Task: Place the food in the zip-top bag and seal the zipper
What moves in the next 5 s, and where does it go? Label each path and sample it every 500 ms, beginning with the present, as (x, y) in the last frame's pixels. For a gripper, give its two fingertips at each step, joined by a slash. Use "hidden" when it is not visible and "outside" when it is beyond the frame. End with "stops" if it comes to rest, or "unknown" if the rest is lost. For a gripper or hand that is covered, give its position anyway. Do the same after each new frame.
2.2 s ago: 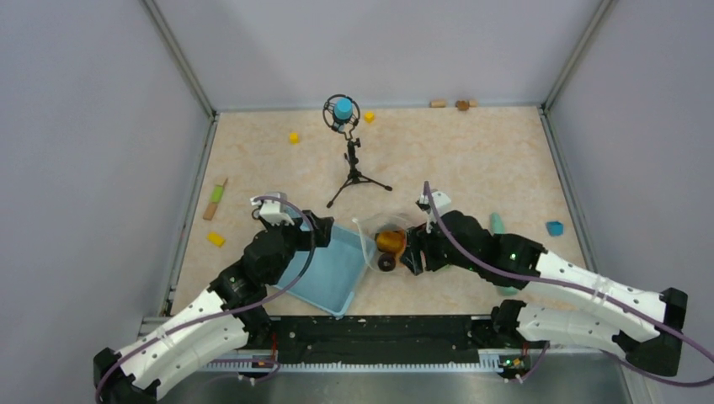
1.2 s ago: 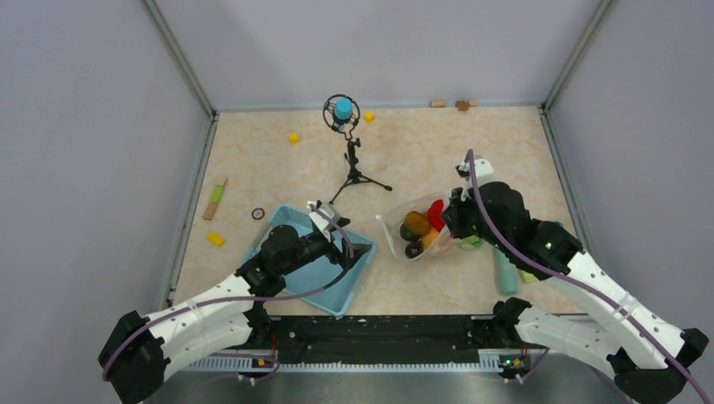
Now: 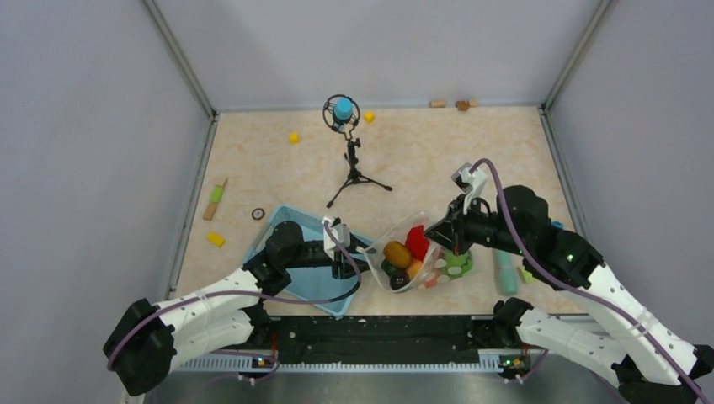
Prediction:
clear polka-dot zip-top bag: (417, 253) (409, 252) (414, 243) (412, 240) (409, 243) stops
orange-brown toy food: (397, 253) (396, 258) (404, 242) (403, 240) (399, 243) hidden hidden hidden hidden hidden hidden
dark round toy fruit: (398, 279) (407, 277) (409, 262) (408, 261) hidden (407, 266) stops
robot's left gripper: (376, 251)/(378, 265) (379, 261)/(379, 262) (383, 242)/(384, 243) (383, 238)/(384, 239) (384, 240)/(385, 241) (376, 240)/(382, 259) (376, 238)/(383, 255) (381, 240)/(383, 248) (383, 244)/(384, 250) (383, 246)/(384, 249) (385, 243)/(385, 244)
robot's right gripper: (424, 231)/(424, 231) (431, 228)/(431, 228) (450, 216)/(454, 215) (413, 227)/(430, 207) (385, 259)/(392, 242) (394, 247)/(394, 247) (394, 251)/(394, 251) (393, 252)/(393, 252) (391, 255)/(391, 255) stops

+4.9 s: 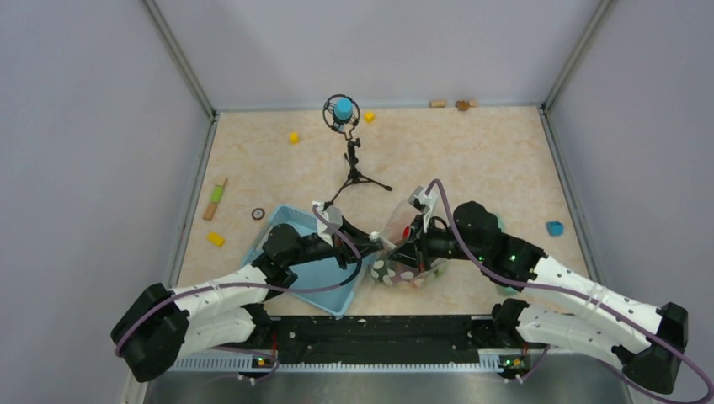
clear polka-dot zip-top bag: (407, 244) (406, 253) (406, 258) (405, 265) (405, 267) (404, 268) (402, 269) (397, 267) (393, 262) (389, 258) (389, 259)
red toy pepper: (411, 235) (411, 241) (409, 248) (416, 257) (422, 256) (422, 256) (423, 253) (419, 247) (409, 241) (401, 234) (400, 234)
orange-brown toy food: hidden (400, 261) (399, 266) hidden hidden hidden (395, 263) (393, 256) (389, 251) (385, 247) (384, 247)
dark round toy fruit: (407, 269) (416, 272) (427, 267) (433, 265) (432, 267) (432, 266) (426, 271) (418, 265) (414, 257) (411, 250) (410, 250)
robot's left gripper: (384, 242)/(385, 244) (384, 253)/(384, 253) (382, 261)/(382, 261) (381, 262)/(381, 262) (381, 261)/(381, 261) (380, 258)/(380, 258) (370, 255)/(370, 255) (361, 244)/(361, 244) (357, 243)/(357, 243) (350, 242)/(350, 242) (349, 241)/(349, 241)
robot's right gripper: (387, 256)/(387, 256) (401, 253)/(404, 251) (393, 258)/(398, 241) (375, 264)/(375, 243) (370, 258)/(369, 253) (371, 252)/(371, 252) (379, 248)/(379, 248) (389, 236)/(389, 236) (406, 232)/(407, 232) (417, 226)/(418, 225) (432, 227)/(432, 227)

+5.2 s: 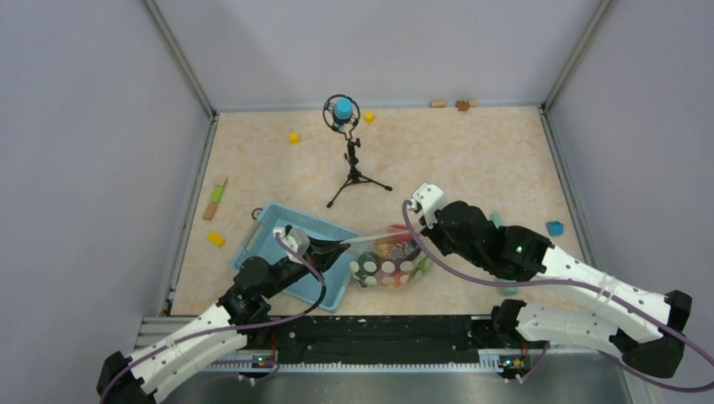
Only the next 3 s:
light blue tray: (297, 257) (295, 256) (289, 255) stops
orange-brown toy food: (384, 247) (381, 242) (376, 238) (371, 239) (372, 243) (373, 249) (374, 250)
dark round toy fruit: (409, 250) (407, 242) (403, 235) (400, 238) (401, 241) (403, 247) (403, 249)
robot's left gripper: (348, 241)/(348, 241) (345, 238)/(345, 238) (337, 230)/(337, 230) (337, 229)/(337, 229) (340, 232)/(340, 232) (338, 224)/(355, 244) (324, 207)/(346, 223)
robot's right gripper: (433, 227)/(434, 226) (439, 221)/(439, 221) (486, 219)/(486, 218) (491, 214)/(492, 213) (448, 203)/(455, 201) (424, 217)/(443, 211) (431, 215)/(461, 214)

